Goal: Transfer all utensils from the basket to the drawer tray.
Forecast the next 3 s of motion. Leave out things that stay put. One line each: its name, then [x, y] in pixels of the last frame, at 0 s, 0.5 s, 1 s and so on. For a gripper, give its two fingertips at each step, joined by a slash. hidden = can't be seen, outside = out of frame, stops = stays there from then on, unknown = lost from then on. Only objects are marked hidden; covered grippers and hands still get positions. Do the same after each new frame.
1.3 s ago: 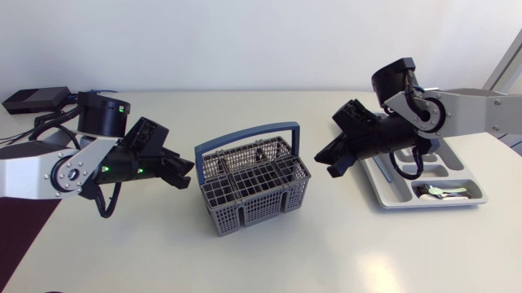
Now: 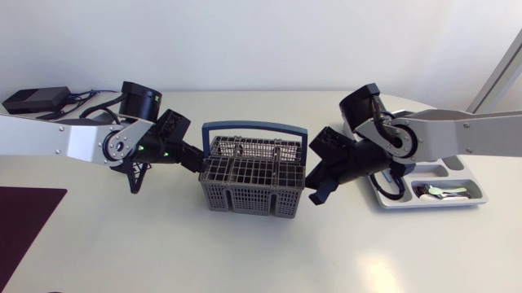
robot's left gripper: [196, 148]/[211, 157] [194, 147]/[209, 156] [187, 144]/[203, 153] [163, 135]/[184, 146] [114, 123]/[151, 138] [89, 127]/[131, 139] [81, 137]/[126, 150]
robot's right gripper: [300, 186]/[302, 184] [300, 179]/[302, 176] [306, 170]/[312, 164] [307, 174]/[319, 162] [337, 168]/[367, 143] [392, 164]/[436, 144] [406, 172]/[456, 161]

